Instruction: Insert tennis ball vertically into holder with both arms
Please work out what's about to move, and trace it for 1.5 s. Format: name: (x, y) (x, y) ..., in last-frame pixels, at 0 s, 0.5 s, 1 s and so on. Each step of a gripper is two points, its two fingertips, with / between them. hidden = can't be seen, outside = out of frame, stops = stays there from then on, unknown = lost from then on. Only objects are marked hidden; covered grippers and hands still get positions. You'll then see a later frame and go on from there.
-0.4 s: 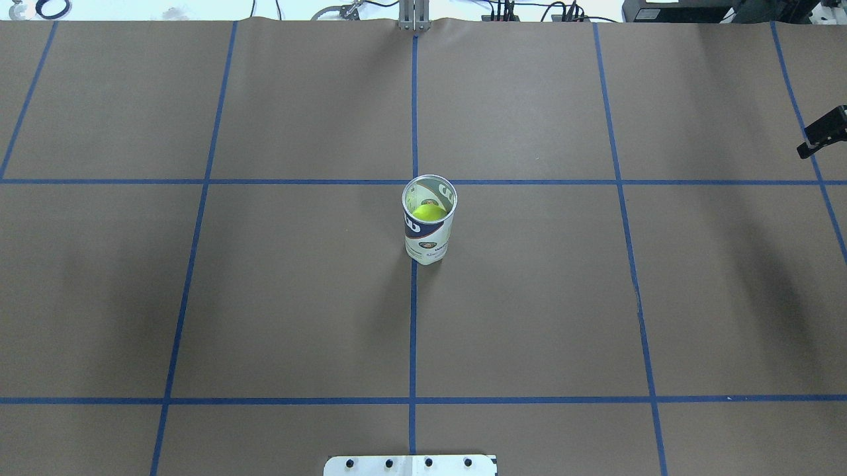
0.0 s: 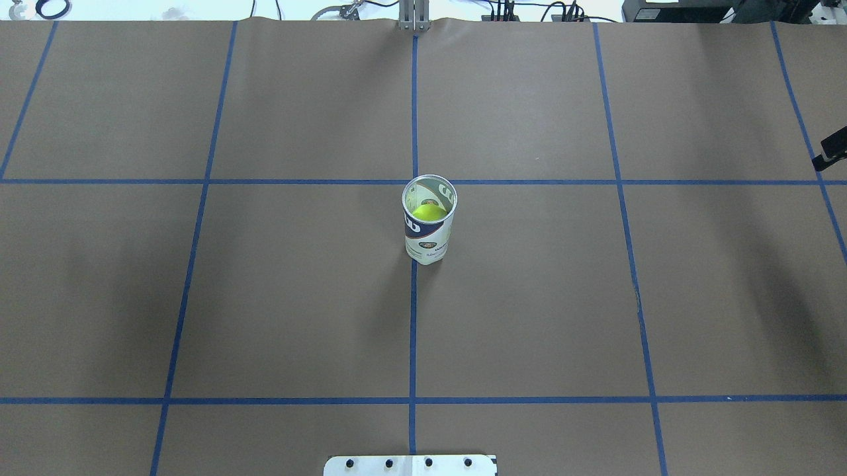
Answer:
robot's right gripper: (816, 165)/outside (830, 180)/outside (844, 187)/outside outside

